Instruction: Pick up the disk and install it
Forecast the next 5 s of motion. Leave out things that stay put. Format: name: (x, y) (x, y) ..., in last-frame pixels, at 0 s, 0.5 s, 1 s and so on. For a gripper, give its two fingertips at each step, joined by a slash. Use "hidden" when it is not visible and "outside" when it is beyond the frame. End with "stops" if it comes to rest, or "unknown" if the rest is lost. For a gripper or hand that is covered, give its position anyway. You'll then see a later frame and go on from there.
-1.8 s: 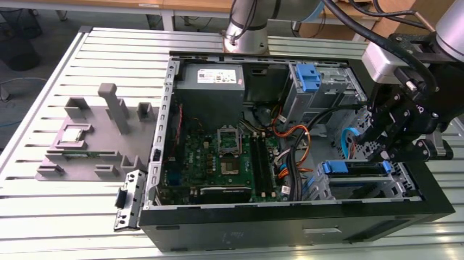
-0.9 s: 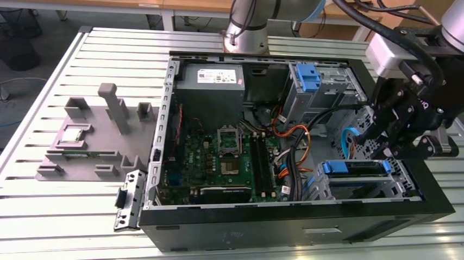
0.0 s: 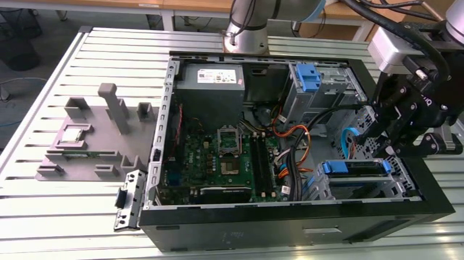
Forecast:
gripper: (370, 136)/(378, 155) (370, 136)/(378, 155) (370, 135)/(378, 154) (367, 133)/(375, 151) (364, 133)/(371, 151) (361, 134)/(368, 151) (360, 135)/(367, 153) (359, 137)/(366, 155) (359, 137)/(366, 155) (360, 139)/(365, 153) (361, 144)/(363, 148)

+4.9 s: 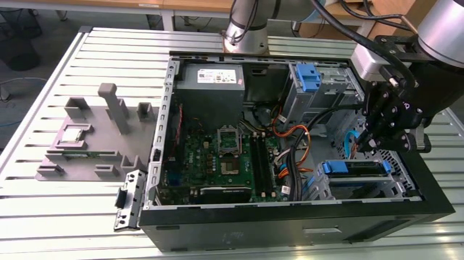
gripper: (361, 144)/(363, 148) (361, 144)/(363, 148) (362, 145)/(363, 148) (362, 147)/(364, 150) (363, 149)/(364, 152) (364, 153)/(366, 156) (365, 155)/(367, 159) (365, 156)/(367, 160) (363, 158)/(365, 161) stops

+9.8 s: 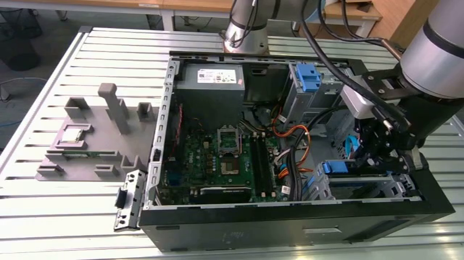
gripper: (358, 157)/(362, 164) (362, 154)/(366, 161) (364, 151)/(368, 158) (365, 150)/(369, 157) (365, 150)/(370, 157) (366, 150)/(370, 158) (366, 151)/(369, 159) (364, 151)/(367, 159) stops

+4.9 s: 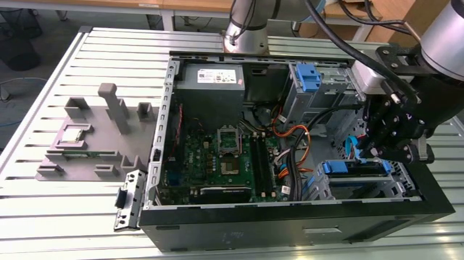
gripper: (361, 148)/(364, 155) (369, 148)/(372, 155) (376, 148)/(379, 155) (377, 148)/(380, 155) (378, 146)/(381, 154) (378, 146)/(381, 153) (378, 146)/(382, 153) (378, 145)/(381, 153) (377, 143)/(380, 150) stops

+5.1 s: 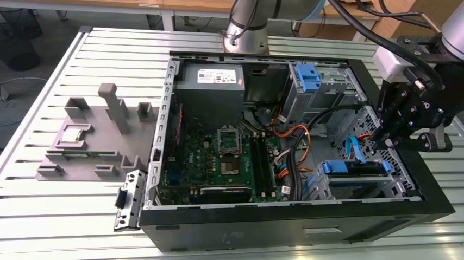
gripper: (375, 140)/(378, 147) (375, 140)/(378, 147) (375, 139)/(378, 146) (373, 135)/(376, 142) (372, 133)/(375, 140) (372, 132)/(375, 139) (374, 131)/(377, 138) (377, 131)/(380, 138) (381, 132)/(384, 138) stops

